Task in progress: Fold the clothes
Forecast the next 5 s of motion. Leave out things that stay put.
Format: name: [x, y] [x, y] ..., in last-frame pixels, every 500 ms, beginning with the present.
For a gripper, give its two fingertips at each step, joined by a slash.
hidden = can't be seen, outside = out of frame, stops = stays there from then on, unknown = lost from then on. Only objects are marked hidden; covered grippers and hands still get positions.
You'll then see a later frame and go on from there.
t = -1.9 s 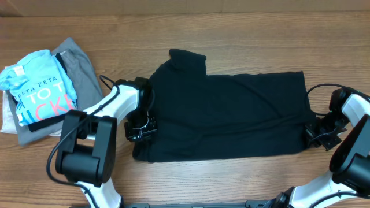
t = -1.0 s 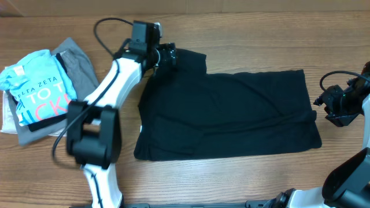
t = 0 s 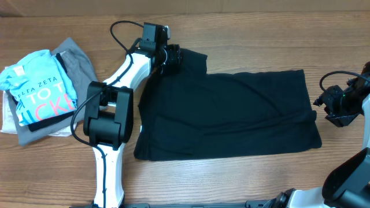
black t-shirt: [223, 113] [223, 113] [223, 113] [223, 113] [223, 113] [223, 113] [223, 114] [225, 116] [227, 118] stops
robot's left gripper: [168, 57]/[182, 54] [173, 58]/[182, 56] [178, 56]/[178, 56] [178, 57]/[178, 57] [178, 58]/[178, 58] [177, 60]/[177, 60] [173, 52]/[173, 52] [168, 83]/[168, 83] stops
robot's right gripper: [314, 104]/[326, 117] [314, 104]/[326, 116] [301, 92]/[313, 100] [296, 70]/[309, 79] [299, 67]/[310, 74] [300, 75]/[301, 76] [309, 74]/[311, 75] [323, 97]/[327, 100] [299, 73]/[313, 83] [291, 69]/[304, 77] [290, 73]/[299, 79]

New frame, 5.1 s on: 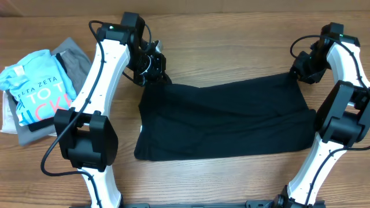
black t-shirt: [227, 119] [226, 122] [226, 124] [226, 127] [227, 130] [226, 131] [225, 131] [224, 132] [224, 132] [224, 132] [223, 127]
robot's left gripper: [168, 82]/[168, 82] [168, 82]/[168, 82] [166, 92]/[167, 92] [163, 105]/[163, 105] [166, 131]/[166, 131] [161, 147]/[165, 146] [158, 144]/[166, 142] [160, 136]/[170, 134] [158, 137]/[171, 134] [160, 139]/[171, 136] [162, 129]/[173, 126]
robot's right gripper: [290, 73]/[299, 79] [292, 79]/[292, 79] [315, 89]/[315, 89] [319, 104]/[319, 104] [318, 117]/[318, 117] [316, 126]/[316, 126] [316, 131]/[319, 133] [313, 147]/[316, 149] [316, 148]/[324, 152] [305, 137]/[312, 142] [297, 129]/[304, 134]

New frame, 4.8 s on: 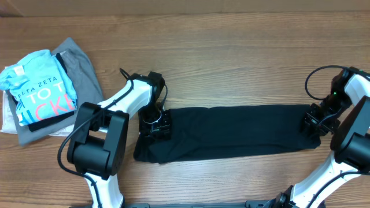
black t-shirt: [224, 132] [222, 120] [220, 107] [217, 95] [217, 95] [216, 95] [216, 95] [217, 94] [216, 94] stops
robot's left gripper: [159, 140]/[170, 138] [163, 109]/[173, 107] [149, 96]/[158, 92] [143, 83]/[154, 77] [140, 89]/[154, 82] [141, 89]/[153, 83] [144, 92]/[150, 89] stops
robot's right gripper: [302, 132]/[309, 137] [292, 116]/[301, 122] [283, 96]/[294, 104] [303, 78]/[322, 90] [290, 96]/[307, 101] [289, 99]/[294, 100] [307, 98]/[307, 98] [284, 86]/[284, 86] [256, 85]/[258, 86] [243, 89]/[247, 89] [231, 90]/[242, 91]

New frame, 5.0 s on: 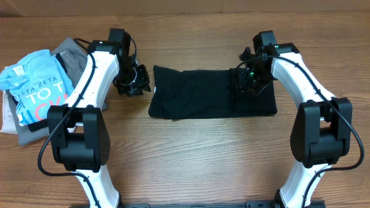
black t-shirt: [213, 94] [213, 94] [213, 94] [213, 94] [215, 94] [164, 88] [186, 90] [197, 90] [200, 90] [204, 90] [205, 90]
robot's left gripper: [143, 93]/[150, 90] [139, 95]/[154, 88] [144, 91]/[165, 85] [154, 96]/[171, 91] [166, 99]/[166, 98] [123, 82]/[123, 82] [172, 69]/[173, 68] [210, 78]/[213, 79] [207, 82]/[211, 82] [201, 86]/[210, 87] [170, 57]/[180, 55]
robot's right gripper: [231, 90]/[242, 91] [240, 90]/[248, 90] [244, 90]/[254, 91] [244, 91]/[254, 92] [249, 92]/[259, 92] [271, 93]/[282, 95] [270, 94]/[280, 96] [270, 94]/[281, 96] [270, 95]/[281, 97] [270, 96]/[280, 98] [239, 82]/[246, 84]

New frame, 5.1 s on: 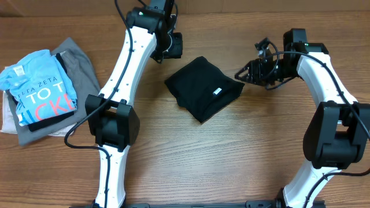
black t-shirt: [205, 90] [205, 90] [199, 94] [197, 94] [195, 94] [195, 106] [202, 107] [206, 107] [207, 108] [209, 110] [162, 97]
robot's left gripper: [171, 56]/[181, 55] [174, 79]/[183, 78] [167, 105]/[174, 105] [162, 93]/[175, 91] [175, 59]/[190, 58] [170, 91]/[184, 90] [161, 117]/[171, 116] [169, 72]/[193, 72] [189, 79]/[206, 79] [206, 91]/[206, 91] [151, 60]/[151, 60]
robot's right gripper: [234, 77]/[240, 78] [215, 90]/[222, 92] [229, 102]/[238, 104] [238, 101]/[247, 103] [207, 100]/[215, 103] [205, 120]/[214, 122] [223, 102]/[234, 103] [233, 77]/[252, 78] [235, 79]/[255, 80] [236, 80]/[256, 80] [245, 82]/[264, 82]

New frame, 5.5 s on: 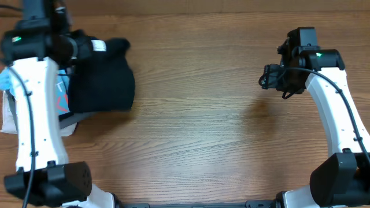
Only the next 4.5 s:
black t-shirt: [100, 77] [79, 81] [58, 85] [41, 88] [38, 90] stops
robot's left gripper: [81, 53]/[81, 53] [35, 62]/[36, 62] [18, 61]/[19, 60] [0, 81]/[21, 64] outside/[14, 62] [30, 61]/[60, 43] [104, 85]/[138, 82] [102, 101]/[137, 97] [97, 110]/[133, 107] [101, 115]/[136, 113]
robot's right gripper: [263, 84]/[282, 87] [264, 84]/[283, 88] [264, 86]/[283, 90] [264, 86]/[283, 90] [264, 87]/[284, 90] [249, 73]/[275, 79] [252, 72]/[277, 79] [273, 77]/[302, 85] [284, 110]/[315, 121] [284, 114]/[315, 125]

